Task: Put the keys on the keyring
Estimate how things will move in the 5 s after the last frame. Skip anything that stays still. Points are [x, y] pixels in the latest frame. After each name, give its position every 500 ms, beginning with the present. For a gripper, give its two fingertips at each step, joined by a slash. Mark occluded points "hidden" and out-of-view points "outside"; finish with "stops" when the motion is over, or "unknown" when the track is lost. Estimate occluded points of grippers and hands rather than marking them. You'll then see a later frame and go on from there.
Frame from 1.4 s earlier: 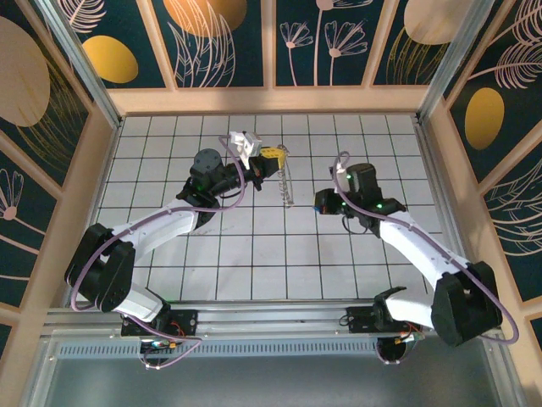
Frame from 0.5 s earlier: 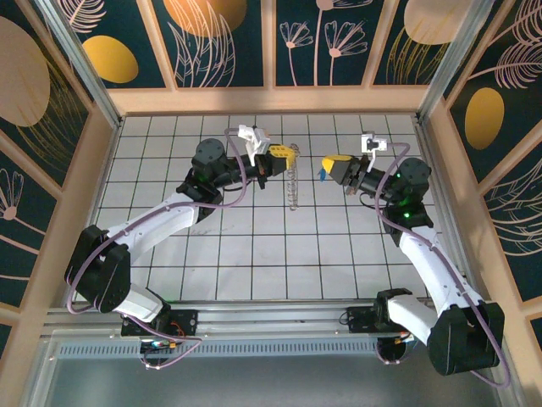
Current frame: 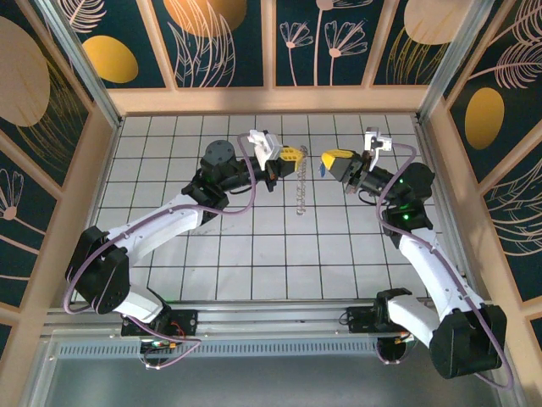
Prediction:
large metal keyring with small rings: [302, 180] [302, 179] [302, 179] [302, 179] [299, 177] [298, 176] [300, 175] [301, 175] [300, 172] [297, 168] [296, 167]
key with blue head: [323, 168] [317, 166] [312, 164] [308, 162] [309, 160] [309, 161] [309, 162] [309, 162] [309, 160] [305, 157] [302, 155]
robot's left gripper: [301, 155]/[301, 155] [299, 153]/[300, 153] [300, 154]/[300, 154] [300, 154]/[300, 154] [300, 153]/[300, 153] [300, 153]/[300, 153] [299, 152]/[300, 152] [299, 151]/[299, 151] [297, 144]/[297, 144] [296, 140]/[296, 140] [294, 138]/[294, 138]
robot's right gripper: [324, 154]/[324, 154] [315, 156]/[315, 156] [309, 152]/[309, 152] [307, 149]/[307, 149] [308, 147]/[308, 147] [310, 147]/[310, 147] [309, 151]/[309, 151] [310, 151]/[310, 151] [310, 145]/[310, 145] [306, 145]/[306, 145] [304, 144]/[304, 144]

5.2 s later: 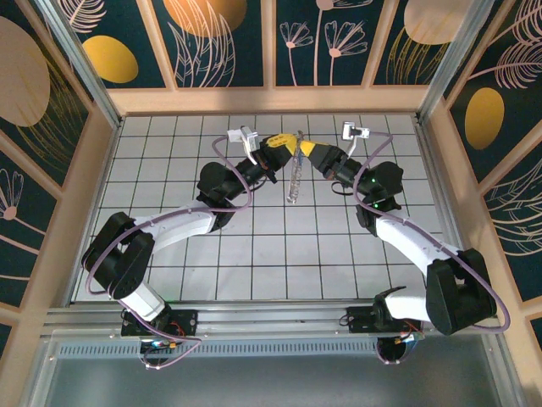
robot's right gripper: [302, 144]/[302, 144] [308, 147]/[308, 145] [317, 139]/[319, 137] [314, 134]/[315, 131] [310, 133]/[310, 131] [309, 139]/[310, 138] [308, 140]/[308, 140] [306, 142]/[306, 142] [315, 137]/[316, 135] [310, 133]/[311, 132] [307, 135]/[307, 134]

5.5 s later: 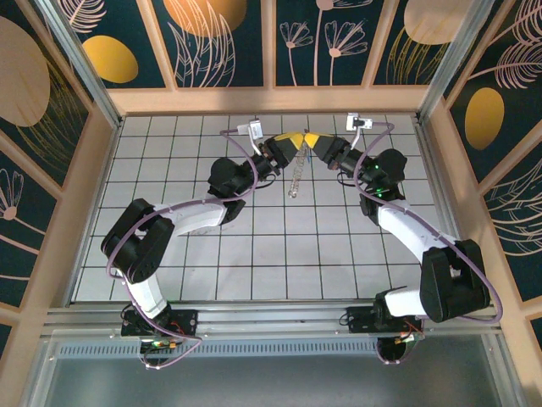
large metal keyring with small rings: [299, 165] [295, 162] [298, 155] [302, 148] [302, 149] [303, 159] [290, 165] [290, 165] [290, 163] stops
key with blue head: [308, 153] [303, 148] [306, 142] [309, 136] [311, 138] [310, 148] [301, 148] stops
robot's left gripper: [299, 134]/[300, 135] [277, 119]/[291, 126] [261, 116]/[282, 120] [266, 111]/[287, 117] [275, 116]/[287, 125] [285, 130]/[289, 136] [289, 133]/[290, 137] stops
robot's right gripper: [307, 135]/[307, 135] [305, 133]/[305, 133] [306, 125]/[306, 125] [311, 120]/[311, 120] [311, 120]/[311, 120] [308, 130]/[308, 130] [298, 135]/[298, 135] stops

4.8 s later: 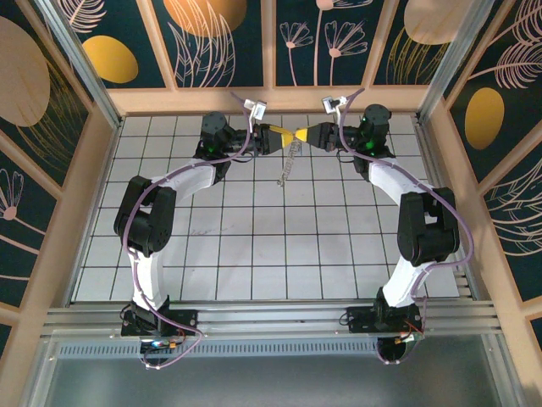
robot's right gripper: [297, 133]/[297, 133] [299, 131]/[299, 131] [297, 132]/[297, 132] [295, 133]/[295, 133] [294, 133]/[294, 133] [309, 129]/[310, 128] [310, 139]/[313, 140] [301, 142]/[305, 141] [299, 145]/[303, 145] [297, 149]/[297, 149] [288, 149]/[288, 149]

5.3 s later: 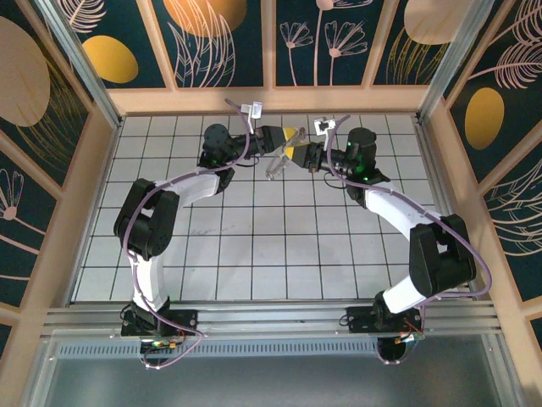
large metal keyring with small rings: [285, 154] [285, 152] [291, 152] [289, 151] [287, 151] [291, 152] [291, 152] [290, 151] [302, 150] [295, 147] [296, 147]
key with blue head: [288, 146] [292, 140] [296, 138] [294, 138] [293, 137] [296, 138] [296, 138] [296, 138] [306, 137] [301, 132] [300, 131]
robot's left gripper: [293, 131]/[293, 131] [289, 126]/[289, 126] [288, 124]/[288, 124] [289, 124]/[289, 124] [289, 124]/[289, 124] [289, 124]/[289, 124] [289, 123]/[289, 123] [288, 123]/[288, 123] [278, 117]/[280, 117] [288, 113]/[289, 113] [289, 115]/[291, 115]
robot's right gripper: [286, 150]/[288, 149] [307, 148]/[311, 146] [307, 122]/[310, 124] [300, 123]/[301, 124] [296, 123]/[297, 123] [295, 123]/[297, 124] [295, 124]/[296, 125] [294, 123]/[294, 123] [306, 121]/[306, 121] [303, 120]/[303, 120] [297, 118]/[297, 118]

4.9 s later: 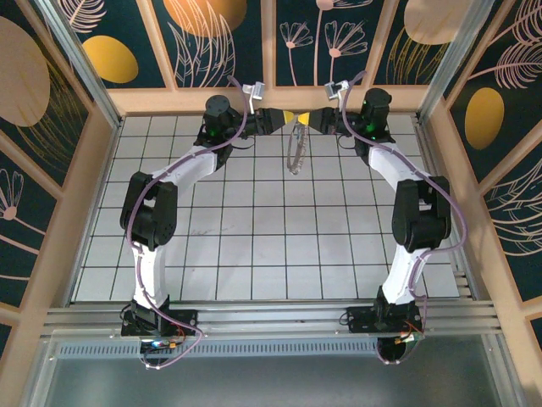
large metal keyring with small rings: [297, 147] [291, 148] [290, 146] [286, 143] [288, 145] [288, 146] [286, 145] [284, 144] [276, 145] [278, 143] [285, 145]
key with blue head: [301, 131] [299, 131] [296, 131] [294, 130] [294, 130] [294, 130] [293, 131] [289, 135] [283, 139] [286, 138] [291, 137]
robot's right gripper: [299, 118]/[299, 118] [295, 117]/[295, 117] [294, 118]/[294, 118] [294, 117]/[294, 117] [305, 116]/[306, 117] [306, 130]/[308, 130] [295, 134]/[298, 132] [292, 134]/[292, 134] [287, 136]/[287, 136] [290, 147]/[292, 147] [316, 142]/[319, 142]

